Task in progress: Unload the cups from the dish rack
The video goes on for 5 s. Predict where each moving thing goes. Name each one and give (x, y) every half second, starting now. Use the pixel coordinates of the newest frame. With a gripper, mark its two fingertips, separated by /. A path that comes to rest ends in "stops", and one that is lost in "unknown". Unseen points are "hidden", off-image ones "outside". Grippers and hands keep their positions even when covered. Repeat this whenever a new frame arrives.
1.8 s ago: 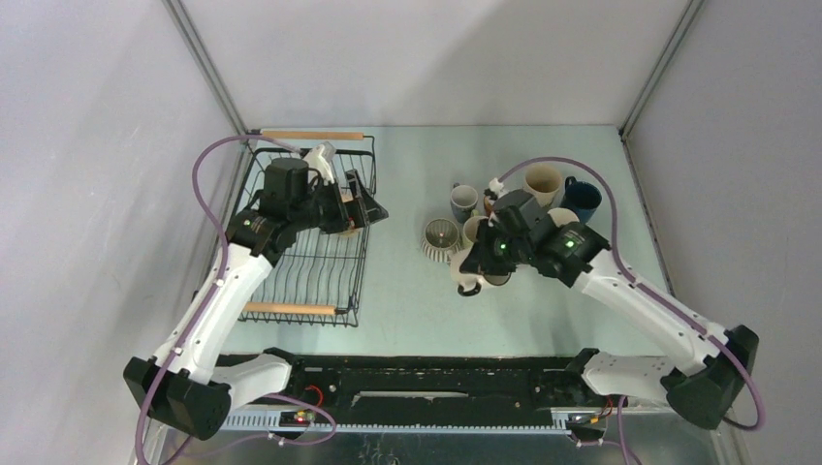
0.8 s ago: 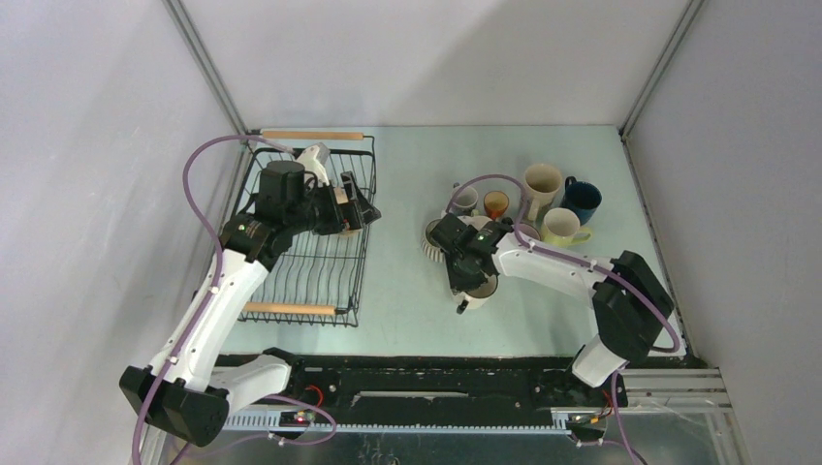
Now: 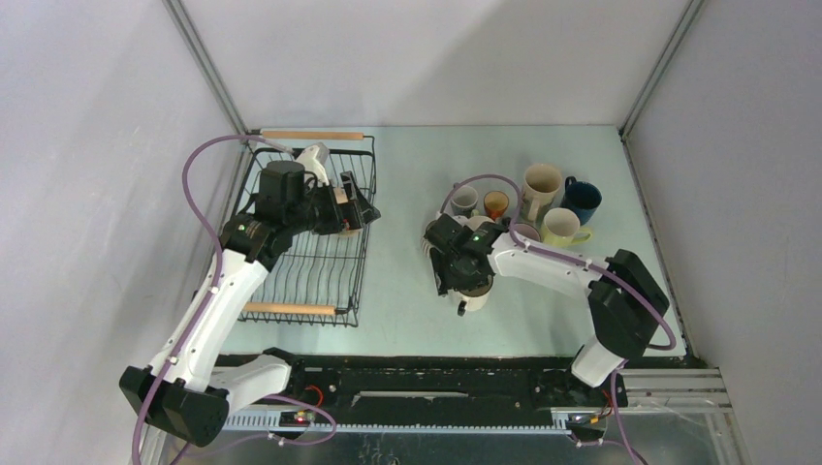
round beige mug: (343, 215) (343, 215) (343, 215) (343, 215) (343, 215) (342, 215) (341, 215) (333, 217) (321, 218) stops
black wire dish rack: (306, 231) (306, 231) (306, 231) (305, 231) (303, 231) (301, 231) (298, 231) (290, 231) (277, 230) stops
robot's left gripper: (346, 219)/(378, 213) (335, 217)/(369, 209) (306, 218)/(342, 206) (309, 210)/(344, 196) (322, 201)/(354, 185) (346, 197)/(372, 173) (358, 205)/(382, 182) (338, 212)/(365, 191) (334, 208)/(361, 188) (330, 208)/(352, 182) (339, 212)/(353, 181)
robot's right gripper: (444, 292)/(469, 287) (441, 283)/(477, 276) (453, 264)/(490, 259) (461, 264)/(495, 260) (466, 261)/(499, 257) (462, 265)/(494, 260) (462, 266)/(494, 261) (461, 267)/(493, 262) (461, 268)/(493, 264) stops

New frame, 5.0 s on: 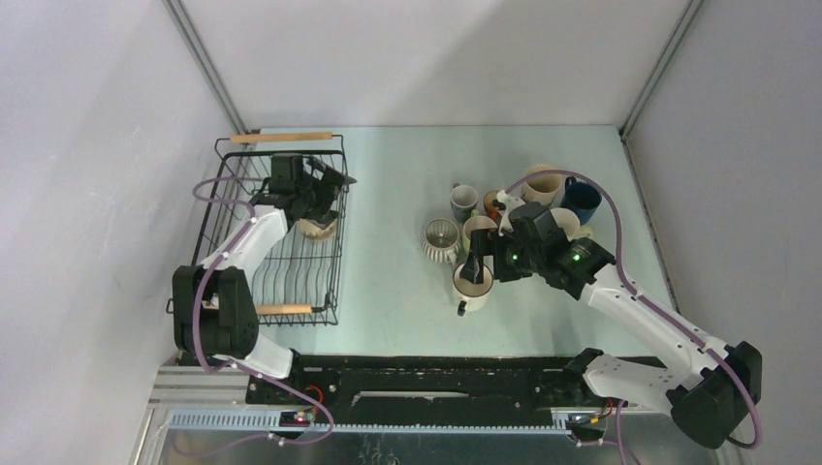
round beige mug: (316, 218) (315, 215) (315, 210) (314, 208) (314, 207) (314, 206) (314, 204) (311, 203) (304, 202) stops
black wire dish rack: (272, 230) (269, 230) (265, 230) (265, 230) (265, 230) (265, 230) (265, 230) (262, 229) (257, 228) stops
robot's left gripper: (340, 212)/(353, 181) (339, 214)/(348, 182) (329, 221)/(336, 189) (315, 226)/(322, 193) (311, 226)/(321, 193) (296, 212)/(308, 180) (302, 222)/(318, 191) (309, 222)/(325, 196) (304, 217)/(319, 196) (287, 212)/(301, 195) (285, 204)/(305, 181)

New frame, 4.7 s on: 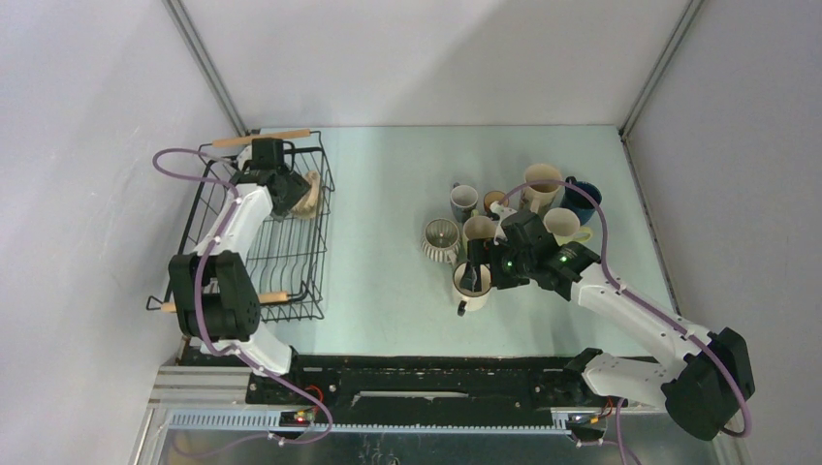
round beige mug: (302, 197) (303, 198) (303, 199) (315, 204) (330, 204) (349, 202) (349, 200) (349, 199) (347, 200) (344, 202) (333, 209)
black wire dish rack: (254, 227) (254, 227) (254, 227) (274, 238) (288, 238) (301, 235) stops
robot's left gripper: (287, 212)/(304, 193) (290, 200)/(314, 177) (319, 201)/(331, 195) (342, 206)/(342, 206) (360, 209)/(360, 209) (366, 212)/(385, 213) (344, 189)/(382, 187) (323, 180)/(358, 173) (329, 194)/(363, 189) (330, 194)/(358, 191) (315, 204)/(343, 201)

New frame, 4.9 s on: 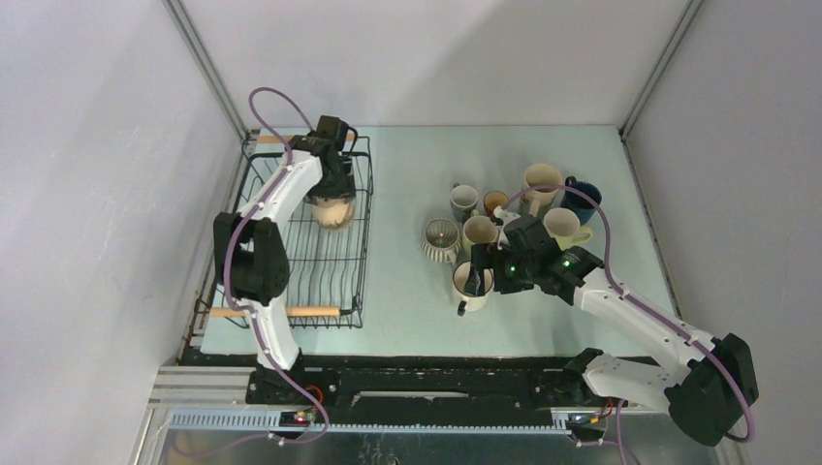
round beige mug: (333, 209) (333, 208) (332, 210) (328, 211) (324, 213) (318, 213) stops
robot's left gripper: (316, 203)/(343, 201) (311, 185)/(345, 180) (314, 197)/(349, 192) (314, 207)/(347, 202) (307, 207)/(340, 201) (306, 198)/(326, 197) (303, 198)/(327, 196) (298, 178)/(326, 175) (309, 177)/(332, 176) (314, 189)/(331, 188) (316, 190)/(322, 190)

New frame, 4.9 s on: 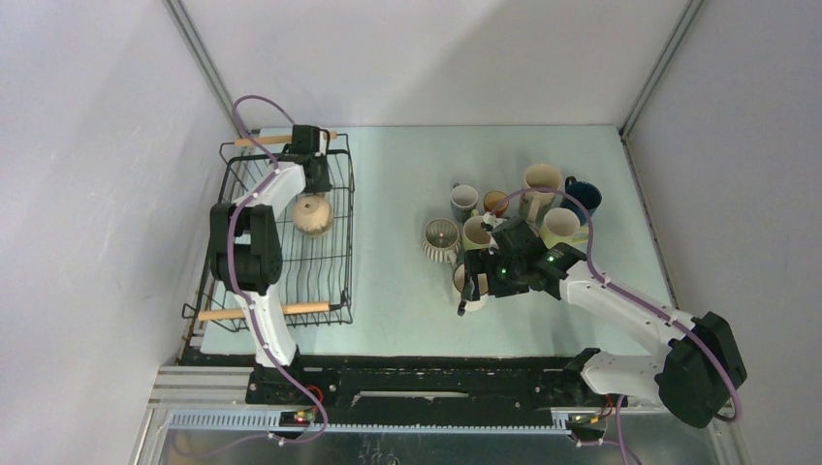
round beige mug: (312, 213) (313, 215) (313, 217) (312, 220) (312, 225) (315, 230) (314, 236) (313, 240) (311, 238) (308, 232) (306, 225)
robot's left gripper: (317, 190)/(324, 189) (313, 191)/(317, 191) (309, 193)/(320, 191) (312, 194)/(314, 193) (306, 190)/(308, 190) (312, 198)/(313, 198) (308, 206)/(310, 205) (302, 209)/(308, 207) (304, 215)/(308, 214) (301, 212)/(305, 210) (301, 191)/(306, 190)
robot's right gripper: (463, 296)/(496, 291) (463, 296)/(496, 291) (463, 296)/(496, 291) (463, 295)/(495, 290) (459, 295)/(492, 289) (459, 296)/(491, 289) (457, 298)/(489, 291) (456, 299)/(488, 291) (457, 297)/(490, 289) (458, 293)/(490, 286) (441, 266)/(472, 257)

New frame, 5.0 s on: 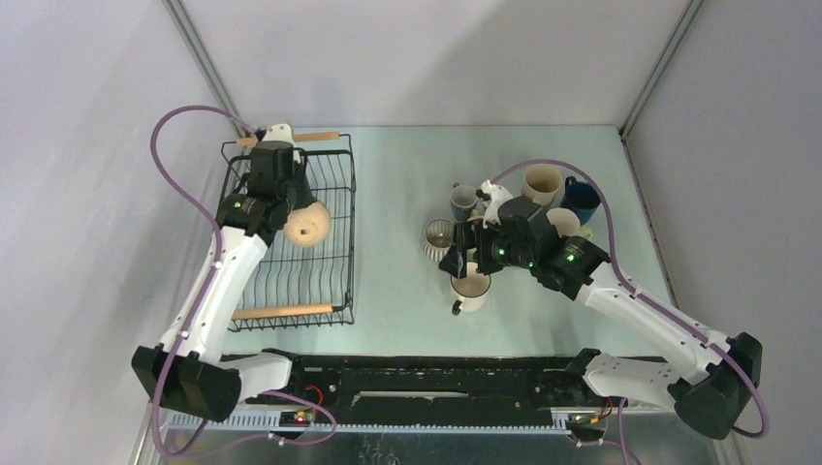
round beige mug: (307, 224) (340, 216) (371, 211) (398, 208) (408, 208) (418, 209) (429, 213) (463, 226) (499, 245) (529, 274) (530, 289)
robot's left gripper: (302, 190)/(306, 189) (337, 176)/(341, 176) (379, 174)/(382, 175) (405, 173)/(407, 174) (420, 168)/(422, 170) (427, 173)/(427, 175) (431, 159)/(435, 176) (404, 154)/(427, 163) (373, 169)/(404, 176) (383, 207)/(417, 216) (381, 210)/(415, 219)
robot's right gripper: (441, 265)/(472, 257) (426, 243)/(448, 229) (417, 237)/(430, 217) (420, 224)/(427, 205) (416, 228)/(414, 212) (417, 222)/(415, 219) (419, 223)/(419, 222) (436, 226)/(437, 225) (491, 253)/(494, 254) (518, 273)/(520, 274) (506, 282)/(508, 283)

